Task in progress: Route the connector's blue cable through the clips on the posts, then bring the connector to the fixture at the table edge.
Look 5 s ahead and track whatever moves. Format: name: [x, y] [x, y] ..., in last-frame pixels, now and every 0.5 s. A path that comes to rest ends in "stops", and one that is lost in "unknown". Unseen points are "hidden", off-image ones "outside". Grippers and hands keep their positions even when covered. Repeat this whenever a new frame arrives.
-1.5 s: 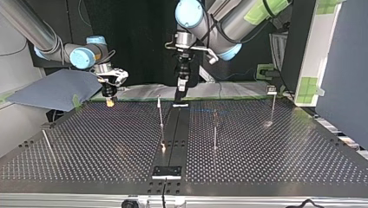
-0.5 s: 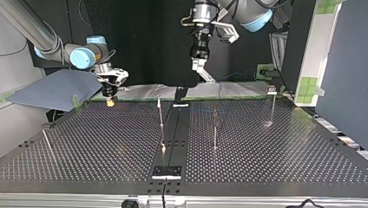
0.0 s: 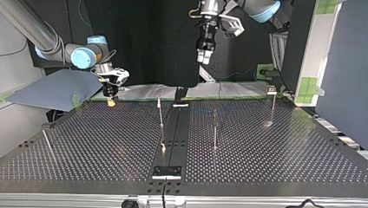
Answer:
blue cable with connector: [180, 107] [173, 105] [166, 102] [156, 102] [148, 102] stops
robot's left gripper: [203, 62] [209, 52] [216, 41] [217, 42] [217, 45] stops
robot's right gripper: [113, 101] [110, 103] [92, 116] [66, 127] [38, 124] [39, 113] [48, 114] [43, 120] [44, 116] [46, 114] [50, 118]

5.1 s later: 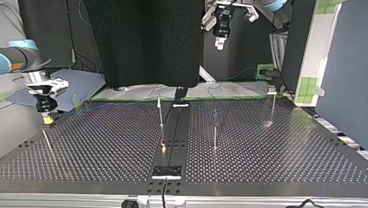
robot's right gripper: [51, 118] [49, 118] [43, 120] [48, 121] [47, 124] [47, 123] [47, 123] [49, 122] [50, 122] [51, 122] [51, 125]

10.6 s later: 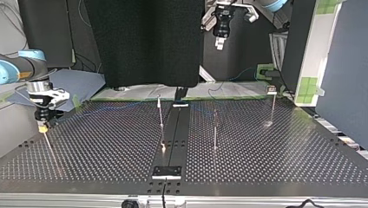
robot's right gripper: [48, 126] [45, 126] [44, 126] [41, 126] [38, 125] [33, 122] [32, 113] [30, 111] [46, 105] [72, 104] [96, 94]

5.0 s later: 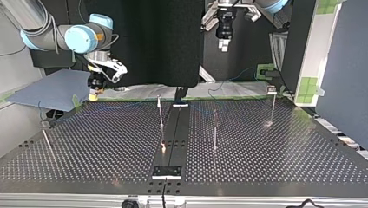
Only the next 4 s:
robot's right gripper: [96, 94] [118, 79] [129, 72] [144, 64] [152, 57] stops

